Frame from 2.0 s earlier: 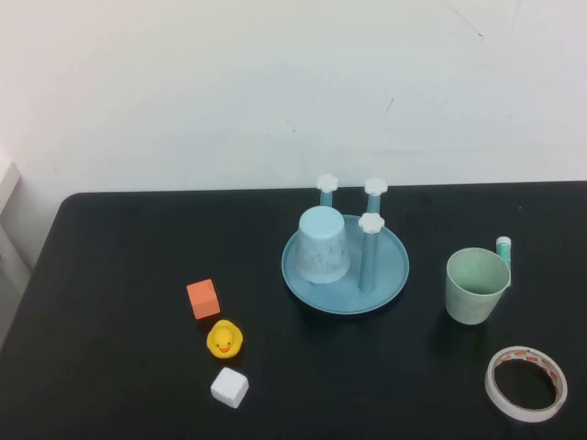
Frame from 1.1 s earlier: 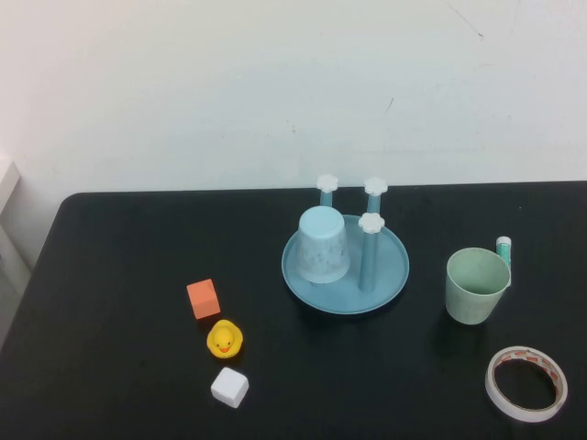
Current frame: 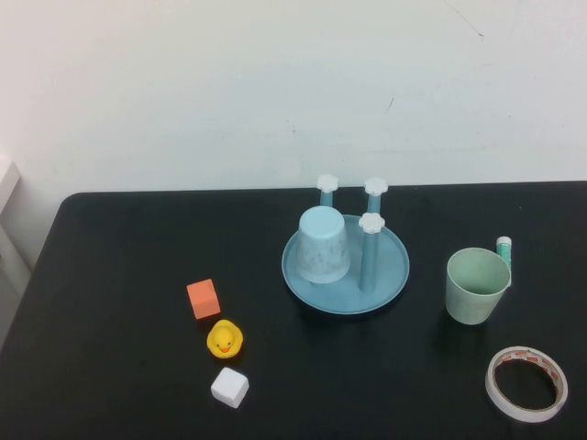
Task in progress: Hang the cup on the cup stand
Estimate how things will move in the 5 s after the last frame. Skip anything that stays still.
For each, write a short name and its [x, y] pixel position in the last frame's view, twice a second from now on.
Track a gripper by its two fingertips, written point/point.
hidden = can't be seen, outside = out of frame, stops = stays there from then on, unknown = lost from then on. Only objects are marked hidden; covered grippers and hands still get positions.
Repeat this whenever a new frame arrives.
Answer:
light green cup: [477, 285] [477, 285] [477, 285] [477, 285] [477, 285] [477, 285] [476, 289] [480, 226] [156, 148] [70, 233] [53, 255]
robot's left gripper: outside outside outside outside outside outside [16, 324]/[16, 324] [27, 285]/[25, 265] [42, 288]/outside [45, 288]/outside [36, 286]/outside
robot's right gripper: outside outside outside outside outside [492, 264]/[528, 248] [483, 290]/[501, 283] [496, 219]/[497, 219] [196, 110]/[197, 108] [103, 196]/[105, 194] [78, 217]/[80, 215]

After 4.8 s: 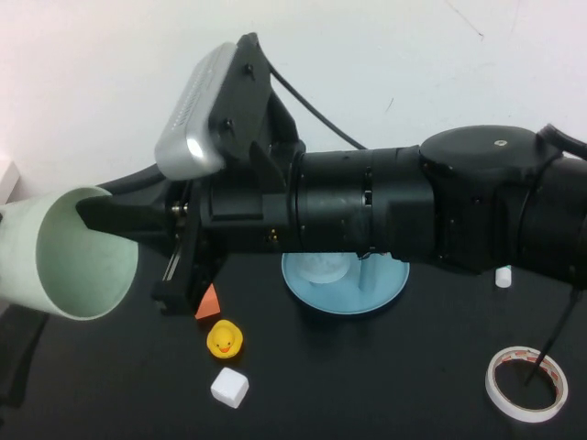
light green cup: [56, 252] [50, 259] [38, 314] [32, 298] [34, 304] [32, 297] [31, 282] [32, 258] [23, 256] [11, 216] [96, 170]
robot's left gripper: [39, 287]/outside [34, 285]/outside [25, 283]/outside [30, 285]/outside [21, 281]/outside outside [6, 244]/outside [10, 245]/outside outside outside [74, 91]/[139, 135]
robot's right gripper: [82, 214]/[84, 212] [71, 225]/[73, 222] [43, 272]/[45, 269] [37, 254]/[38, 251] [28, 260]/[30, 255] [24, 315]/[35, 267] [19, 248]/[21, 244] [35, 202]/[37, 198] [21, 217]/[28, 201] [95, 307]/[110, 253] [446, 317]/[446, 314]

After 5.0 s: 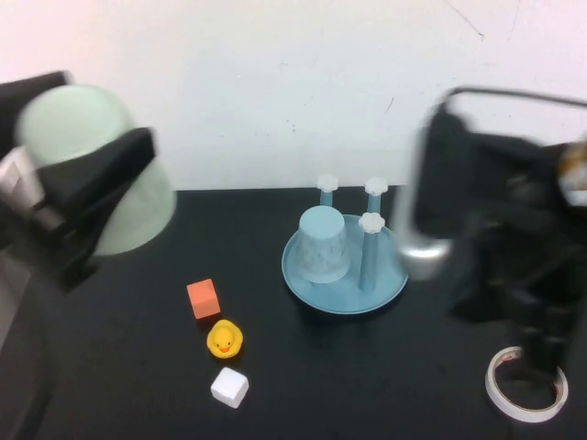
light green cup: [96, 170] [172, 156] [248, 141] [324, 127] [322, 153] [325, 166] [316, 170] [318, 179] [321, 189] [323, 196] [323, 196]
robot's left gripper: [74, 91]/[139, 135] [226, 48]/[261, 81] [325, 91]/[345, 122] [334, 89]/[356, 117] [331, 115]/[352, 141] [339, 128]/[356, 155] [328, 124]/[350, 152] [318, 122]/[336, 143] outside outside outside
robot's right gripper: [446, 317]/[446, 314] outside outside outside outside outside outside outside outside outside outside

